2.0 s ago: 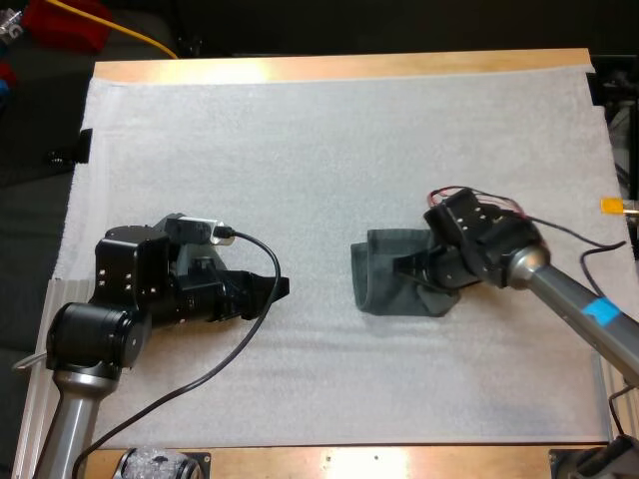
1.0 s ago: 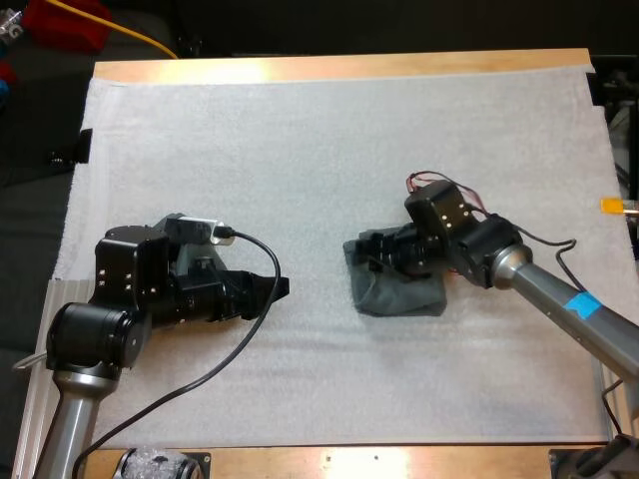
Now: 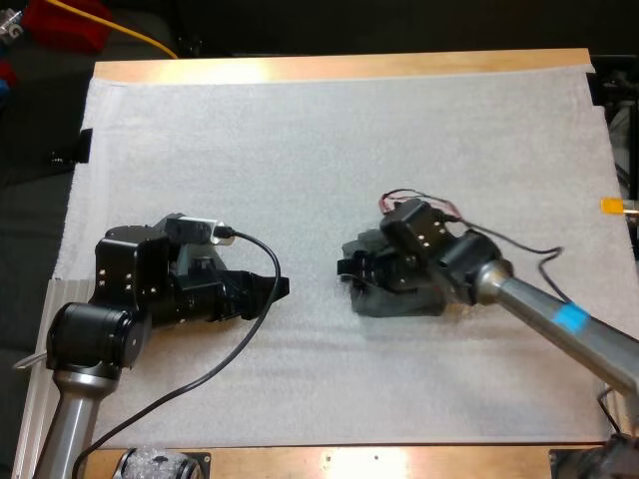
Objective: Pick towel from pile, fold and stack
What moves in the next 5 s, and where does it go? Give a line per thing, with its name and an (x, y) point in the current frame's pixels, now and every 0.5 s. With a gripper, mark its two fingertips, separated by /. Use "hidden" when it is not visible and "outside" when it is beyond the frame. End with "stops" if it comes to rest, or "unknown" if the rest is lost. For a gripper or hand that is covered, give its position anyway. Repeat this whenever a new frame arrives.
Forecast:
dark gray towel: (395, 272) (395, 272) (395, 272) (395, 272) (395, 272) (398, 272) (385, 268) (344, 257) (303, 246) (248, 254) (191, 268)
robot's left gripper: (254, 274)/(286, 270) (255, 274)/(286, 270) (301, 270)/(332, 265) (331, 265)/(360, 250) (336, 279)/(365, 262) (371, 286)/(401, 267) (399, 289)/(422, 276) (383, 282)/(385, 282) (307, 249)/(308, 249) (225, 227)/(227, 227) (167, 257)/(169, 256)
robot's right gripper: (346, 277)/(379, 267) (412, 283)/(452, 265) (414, 281)/(452, 259) (408, 282)/(445, 259) (408, 282)/(445, 259) (408, 282)/(445, 260) (412, 282)/(450, 259) (410, 278)/(448, 256) (407, 275)/(445, 254) stops

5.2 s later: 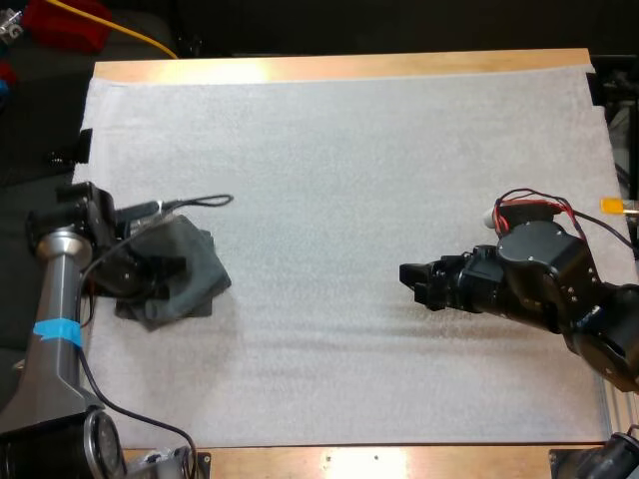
robot's left gripper: (162, 282)/(163, 281) (122, 293)/(166, 278) (109, 248)/(155, 233) (116, 220)/(166, 212) (134, 239)/(180, 231) (150, 250)/(193, 242) (141, 240)/(186, 231) (144, 276)/(189, 267) (148, 281)/(192, 273) (137, 242)/(185, 234) (141, 232)/(189, 225)
robot's right gripper: (404, 274)/(441, 252) (402, 276)/(439, 254) (401, 277)/(438, 255) (390, 263)/(425, 240) (390, 263)/(425, 240) (390, 263)/(425, 240) (390, 263)/(425, 240) (390, 263)/(425, 240) (391, 265)/(426, 242) (391, 264)/(426, 241) (429, 243)/(468, 222)

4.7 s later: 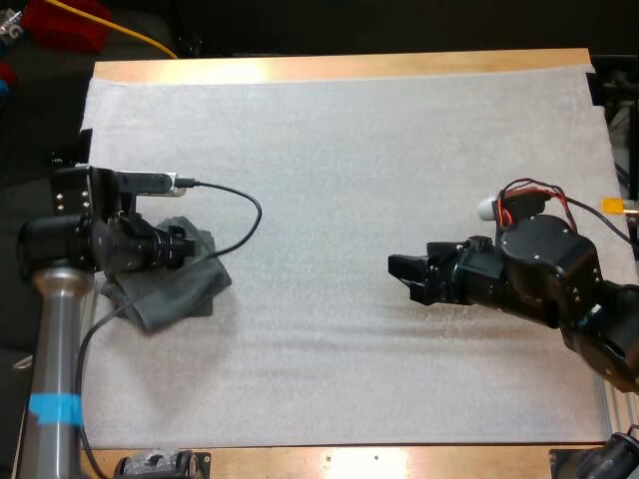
robot's left gripper: (139, 237)/(187, 228) (153, 232)/(202, 227) (152, 232)/(202, 230) (145, 245)/(196, 243) (125, 274)/(182, 276) (107, 345)/(169, 352) (96, 424)/(163, 438) (111, 437)/(175, 452) (116, 385)/(179, 399) (142, 348)/(197, 360) (152, 343)/(205, 353)
robot's right gripper: (394, 264)/(429, 238) (462, 232)/(504, 214) (562, 231)/(614, 216) (595, 253)/outside (611, 292)/outside (637, 338)/outside outside outside outside (609, 346)/outside (583, 341)/outside

